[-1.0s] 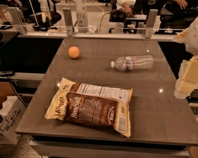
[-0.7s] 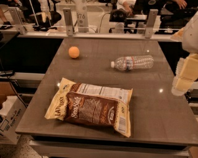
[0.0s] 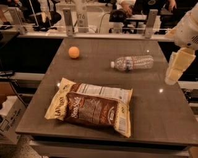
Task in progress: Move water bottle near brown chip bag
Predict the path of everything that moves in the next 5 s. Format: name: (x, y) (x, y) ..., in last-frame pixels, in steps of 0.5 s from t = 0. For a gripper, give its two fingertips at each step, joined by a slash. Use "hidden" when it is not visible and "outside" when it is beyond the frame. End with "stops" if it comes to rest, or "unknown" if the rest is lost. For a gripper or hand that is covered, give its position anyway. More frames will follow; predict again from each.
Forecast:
clear plastic water bottle: (133, 63) (133, 63) (133, 63) (133, 63) (133, 63) (133, 63) (133, 63) (133, 63) (132, 62) (131, 63) (127, 69)
robot gripper: (169, 83)/(165, 36) (168, 78)/(163, 35) (164, 75)/(159, 36) (159, 75)/(152, 40) (153, 74)/(145, 42) (150, 76)/(141, 45) (147, 76)/(139, 51) (143, 72)/(139, 56) (143, 69)/(139, 56) (142, 71)/(137, 58) (139, 77)/(134, 64)

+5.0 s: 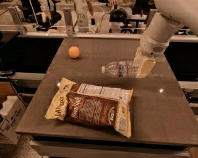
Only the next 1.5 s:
clear plastic water bottle: (127, 69) (123, 78) (120, 82) (119, 83)
robot gripper: (139, 77)/(134, 64) (135, 86)/(129, 72) (133, 90)/(126, 76) (132, 91)/(125, 77)

